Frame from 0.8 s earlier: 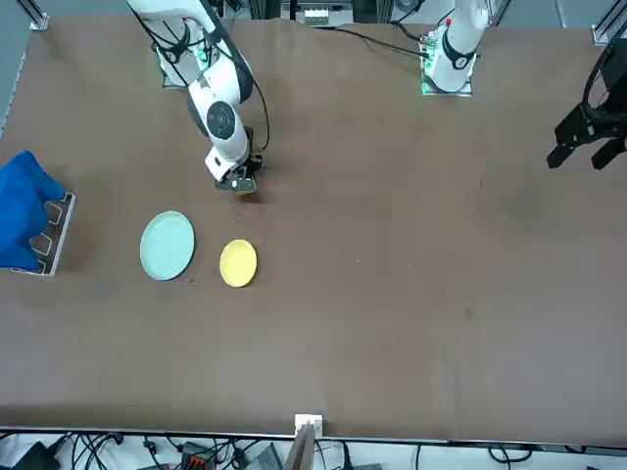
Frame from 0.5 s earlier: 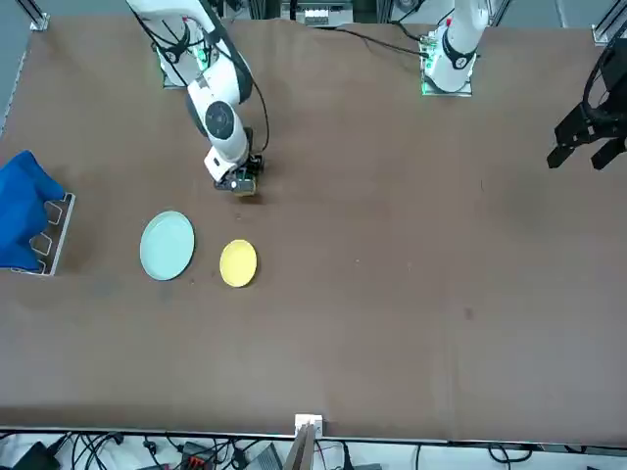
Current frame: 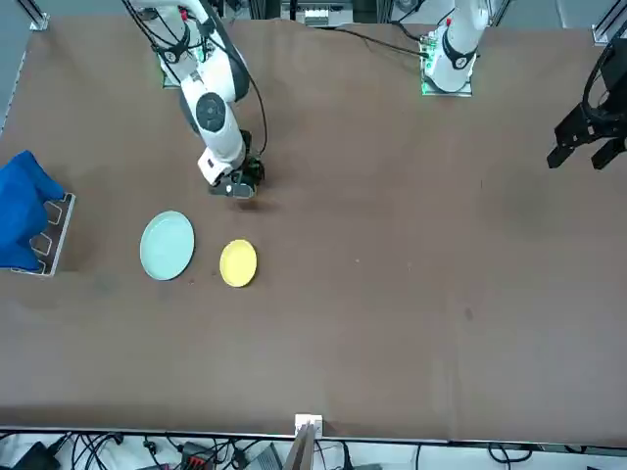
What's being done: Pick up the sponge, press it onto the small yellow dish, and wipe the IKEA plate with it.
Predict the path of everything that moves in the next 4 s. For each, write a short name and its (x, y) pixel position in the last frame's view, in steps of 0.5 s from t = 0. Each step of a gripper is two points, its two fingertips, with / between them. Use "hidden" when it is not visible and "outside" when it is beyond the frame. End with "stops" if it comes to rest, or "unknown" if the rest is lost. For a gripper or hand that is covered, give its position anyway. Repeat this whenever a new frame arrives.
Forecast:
left gripper: (236, 185)/(259, 186) (227, 191)/(248, 193) (191, 211)/(205, 212) (140, 225)/(147, 223) (68, 218)/(74, 214) (37, 208)/(41, 203) (46, 195)/(50, 189) (55, 189)/(59, 182) (66, 189)/(70, 182)

